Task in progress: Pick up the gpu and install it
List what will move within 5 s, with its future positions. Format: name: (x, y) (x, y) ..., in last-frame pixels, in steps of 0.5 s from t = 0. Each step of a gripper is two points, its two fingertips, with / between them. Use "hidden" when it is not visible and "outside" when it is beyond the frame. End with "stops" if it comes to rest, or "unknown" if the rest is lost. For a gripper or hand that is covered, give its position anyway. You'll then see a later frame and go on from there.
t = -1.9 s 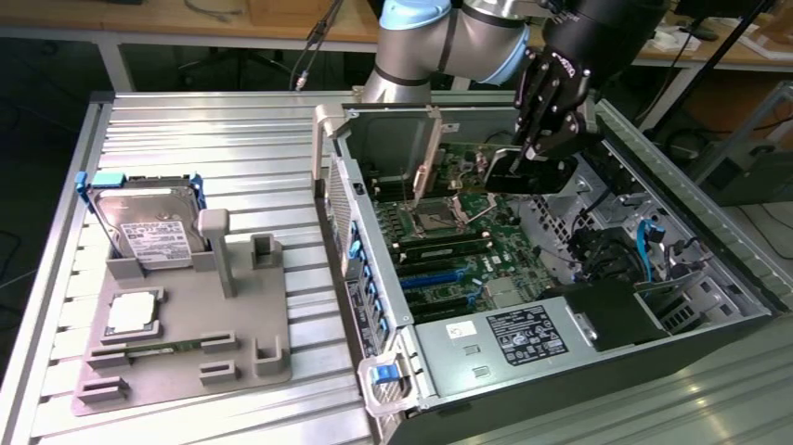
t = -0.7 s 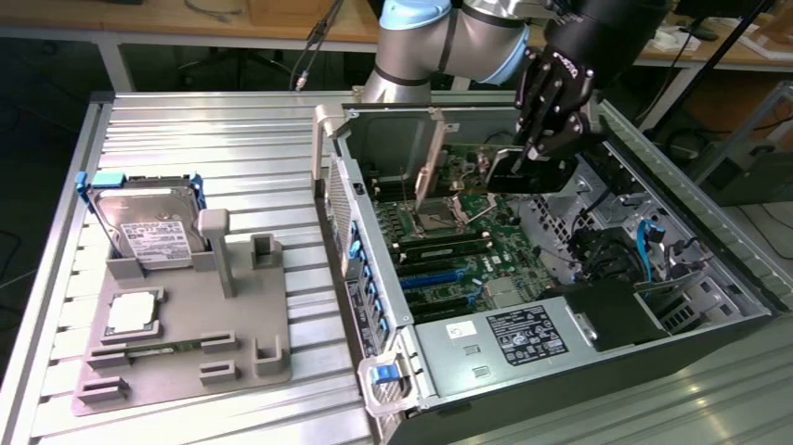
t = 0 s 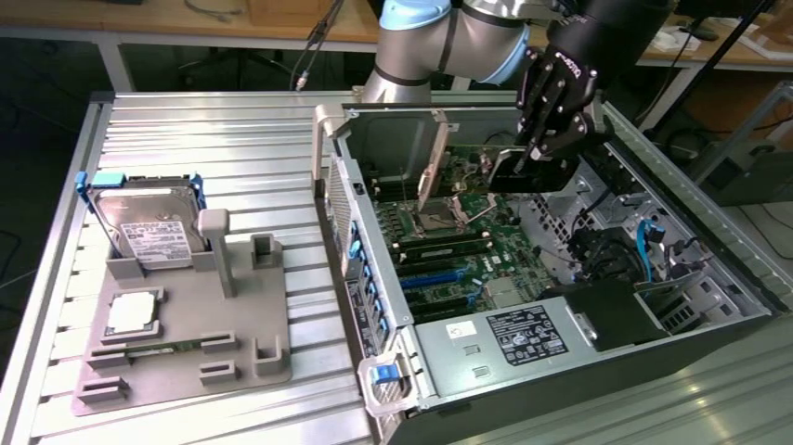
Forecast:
graphics card: (499, 168) (501, 169) (503, 170) (504, 171) (505, 173) (505, 176) (505, 179) (506, 180) (505, 182) stops

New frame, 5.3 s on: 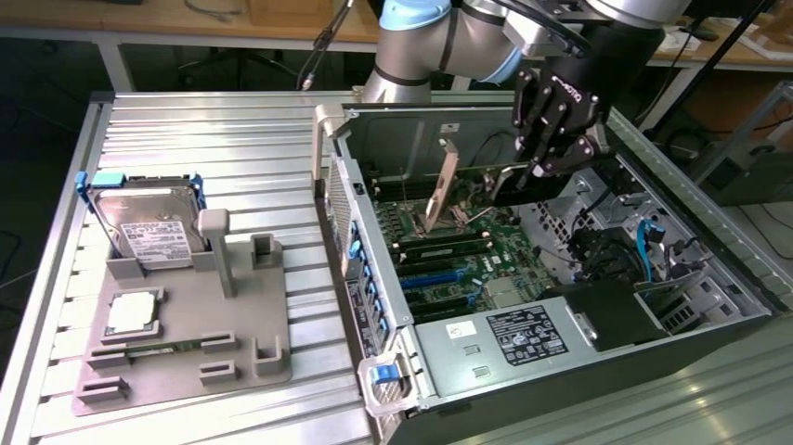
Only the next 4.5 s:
graphics card: (501, 188) (499, 189) (498, 190) (498, 190) (496, 192) (494, 193) (491, 197) stops
gripper: (517, 171)/(525, 183) (516, 173)/(524, 185) (515, 175)/(523, 186) (515, 175)/(523, 186) (515, 176)/(522, 187) (513, 179)/(520, 190) (508, 183)/(515, 195) stops

